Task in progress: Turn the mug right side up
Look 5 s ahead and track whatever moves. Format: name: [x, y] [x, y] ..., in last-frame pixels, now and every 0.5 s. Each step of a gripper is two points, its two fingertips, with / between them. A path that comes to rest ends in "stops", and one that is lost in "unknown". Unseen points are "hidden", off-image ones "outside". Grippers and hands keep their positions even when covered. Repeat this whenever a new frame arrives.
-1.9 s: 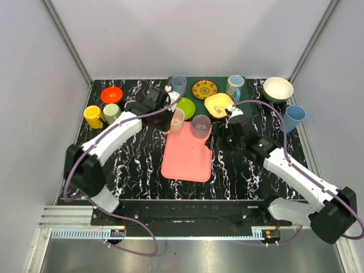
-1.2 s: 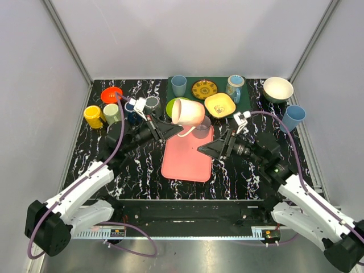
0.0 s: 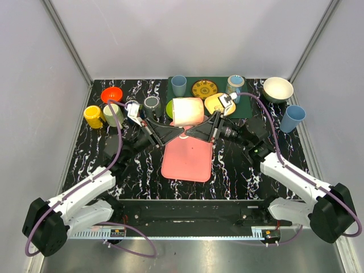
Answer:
pink mug: [188, 113] [204, 109] [225, 108] [204, 133] [158, 133] [149, 135] stops
robot's left gripper: [184, 129]/[184, 130] [185, 139]/[184, 144] [160, 138]/[169, 140] [132, 148]/[147, 143] [116, 151]/[132, 144] [114, 153]/[130, 146] [115, 154]/[131, 148] [118, 153]/[134, 147] [151, 153]/[162, 152] [158, 155]/[163, 155] [159, 155]/[164, 155]
robot's right gripper: [185, 132]/[185, 132] [187, 133]/[188, 133] [219, 123]/[222, 123] [209, 147]/[212, 147] [166, 141]/[168, 140] [157, 143]/[159, 141] [153, 144]/[161, 139] [179, 126]/[192, 122] [218, 114]/[220, 115] [210, 102]/[210, 102] [211, 120]/[211, 120]

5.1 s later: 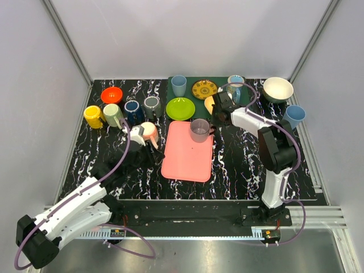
mauve mug with black handle: [200, 130] [199, 131] [198, 131] [198, 131] [197, 131] [194, 131] [193, 130] [193, 129] [192, 127] [184, 121] [180, 120]
robot's left gripper: [159, 156]/[165, 155] [161, 156]/[166, 155] [159, 156]/[167, 155] [157, 155]/[166, 155] [157, 155]/[166, 155] [157, 155]/[167, 156] [157, 156]/[167, 156] [157, 156]/[167, 156] [155, 155]/[168, 154] [175, 153]/[181, 153] [183, 137]/[185, 138]
robot's right gripper: [213, 124]/[213, 124] [211, 129]/[212, 129] [211, 134]/[221, 133] [208, 141]/[217, 138] [207, 140]/[216, 136] [195, 144]/[204, 140] [195, 136]/[203, 132] [198, 136]/[201, 134] [202, 138]/[204, 138] [187, 134]/[188, 135] [185, 133]/[186, 134]

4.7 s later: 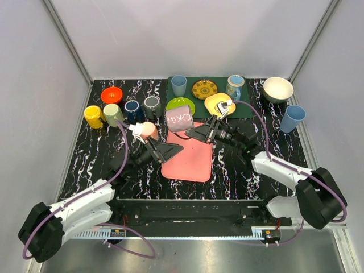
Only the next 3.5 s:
mauve mug with black handle: [180, 120] [181, 120] [183, 119] [185, 118] [175, 118] [134, 123] [124, 138] [126, 140]
robot's left gripper: [179, 145]/[183, 146] [186, 135]/[187, 135] [185, 132]/[184, 132] [186, 132]/[186, 132] [179, 131]/[179, 131] [130, 131]/[132, 131] [119, 151]/[121, 151] [128, 148]/[129, 148]
robot's right gripper: [186, 132]/[186, 132] [186, 134]/[186, 134] [188, 135]/[188, 135] [189, 135]/[190, 135] [189, 147]/[191, 145] [198, 147]/[205, 144] [203, 148]/[211, 146] [204, 148]/[212, 146]

